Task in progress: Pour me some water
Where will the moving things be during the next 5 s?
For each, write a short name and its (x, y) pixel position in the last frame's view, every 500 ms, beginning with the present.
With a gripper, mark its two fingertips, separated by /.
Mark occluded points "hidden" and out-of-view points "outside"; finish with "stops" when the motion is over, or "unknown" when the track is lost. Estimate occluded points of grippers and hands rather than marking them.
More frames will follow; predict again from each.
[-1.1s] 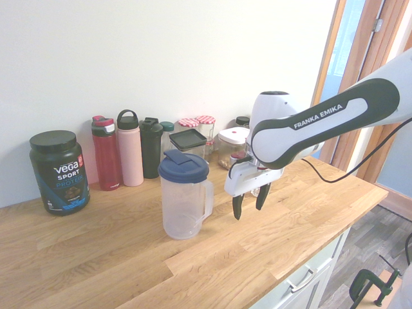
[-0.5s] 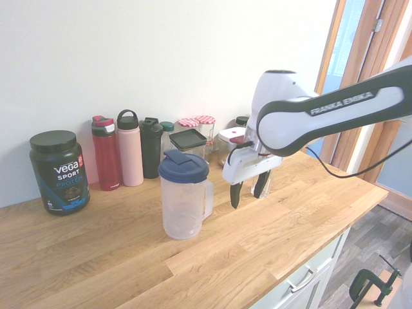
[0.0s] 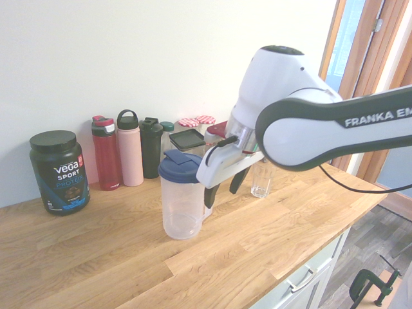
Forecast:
clear pitcher with blue lid: (184, 195) (183, 195) (183, 194) (181, 193) (185, 191) (206, 184) (258, 180) (310, 175) (335, 169) (322, 162) (309, 154)
white gripper with black fingers: (209, 207)/(233, 193) (197, 207)/(221, 192) (188, 206)/(210, 191) (193, 204)/(207, 193) (200, 201)/(210, 192) (223, 192)/(232, 184) (279, 184)/(283, 177) (334, 176)/(333, 171) (359, 166)/(356, 162) (340, 154)/(337, 150) (321, 142)/(318, 138)

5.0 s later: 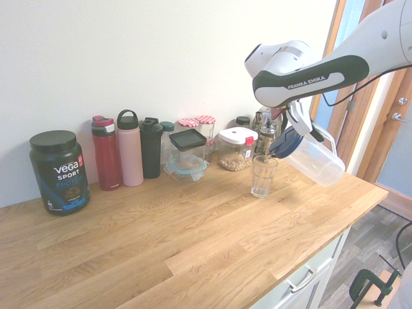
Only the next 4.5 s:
clear pitcher with blue lid: (309, 154) (308, 155) (304, 162) (255, 162) (217, 174) (178, 186) (158, 192) (156, 189) stops
white gripper with black fingers: (321, 142)/(318, 138) (322, 142)/(319, 139) (323, 150)/(321, 146) (280, 157)/(281, 151) (237, 176)/(241, 171) (193, 195)/(201, 191) (171, 204)/(180, 199) (164, 206)/(175, 199) (185, 210)/(201, 200) (213, 214)/(236, 200)

